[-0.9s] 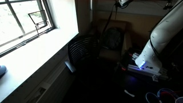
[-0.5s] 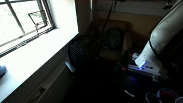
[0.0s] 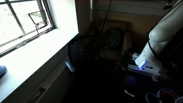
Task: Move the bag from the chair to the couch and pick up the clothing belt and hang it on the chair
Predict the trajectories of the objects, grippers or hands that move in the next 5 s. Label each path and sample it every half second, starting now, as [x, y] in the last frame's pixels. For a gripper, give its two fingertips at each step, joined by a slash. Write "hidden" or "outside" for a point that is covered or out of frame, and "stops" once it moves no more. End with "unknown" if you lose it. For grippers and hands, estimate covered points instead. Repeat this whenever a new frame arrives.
dark clothing belt: [104, 23] [106, 20] [119, 14] [111, 14] [97, 15] [87, 17] [86, 23] [88, 27] [88, 24] [87, 20] [86, 17]
robot gripper: outside outside outside outside outside outside outside [86, 17]/[87, 19] [86, 11]/[87, 12] [85, 4]/[86, 5] [84, 0]/[85, 1]

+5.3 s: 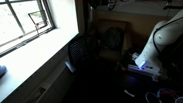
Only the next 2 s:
dark clothing belt: [86, 17] [87, 17] [90, 22] [94, 29] [96, 33]
robot gripper: [85, 0]/[85, 0] [86, 0]/[86, 0] [88, 9]/[90, 11] [91, 21]/[94, 25] [93, 28]/[97, 33]

